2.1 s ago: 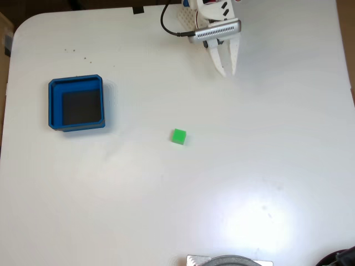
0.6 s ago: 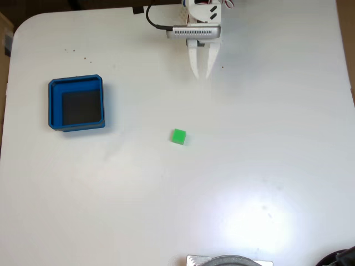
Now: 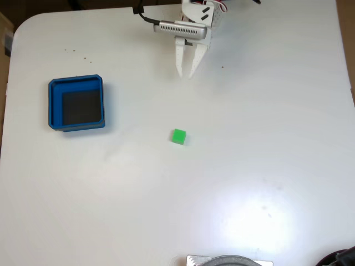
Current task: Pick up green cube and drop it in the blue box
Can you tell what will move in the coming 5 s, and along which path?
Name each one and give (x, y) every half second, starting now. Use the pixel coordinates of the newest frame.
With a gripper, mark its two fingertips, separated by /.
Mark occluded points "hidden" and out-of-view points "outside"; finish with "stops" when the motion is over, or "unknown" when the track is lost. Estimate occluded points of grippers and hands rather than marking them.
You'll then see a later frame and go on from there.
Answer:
gripper: (186, 77)/(184, 77) (186, 80)/(184, 80) (187, 82)/(185, 82) (186, 93)/(184, 93) (184, 112)/(182, 112) (179, 117)/(177, 117) (177, 128)/(175, 128) (177, 132)/(175, 131) (177, 132)/(175, 132) (178, 133)/(164, 132) (184, 134)/(169, 134)

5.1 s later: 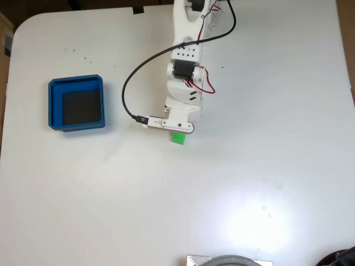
green cube: (179, 137) (179, 137) (179, 137) (179, 137) (181, 137) (183, 137) (176, 134) (154, 126) (133, 118) (104, 108) (78, 99)
gripper: (184, 134)/(170, 134) (191, 135)/(176, 135) (191, 140)/(177, 140) (191, 142)/(177, 143) (191, 142)/(177, 143) (191, 142)/(185, 142) (190, 142)/(183, 142) (168, 137)/(161, 137) (147, 129)/(140, 127) (110, 117)/(103, 114) (78, 105)/(72, 101)

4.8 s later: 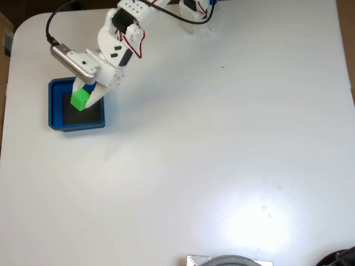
green cube: (80, 100) (75, 98) (69, 90) (72, 92) (80, 104) (81, 109) stops
gripper: (85, 108)/(79, 104) (78, 105)/(72, 101) (70, 97)/(65, 93) (71, 97)/(66, 92) (72, 98)/(66, 93) (73, 100)/(67, 94) (62, 89)/(56, 83) (68, 73)/(62, 67) (93, 52)/(87, 46) (117, 45)/(112, 40) (125, 47)/(120, 41)

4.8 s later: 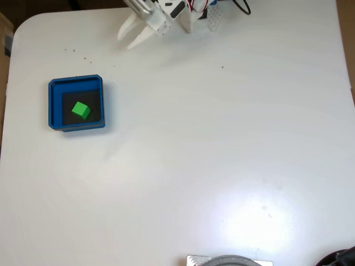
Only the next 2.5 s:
gripper: (123, 46)/(118, 41) (125, 45)/(120, 39) (132, 51)/(126, 46) (187, 75)/(179, 73) (226, 73)/(218, 74) (228, 73)/(221, 73)

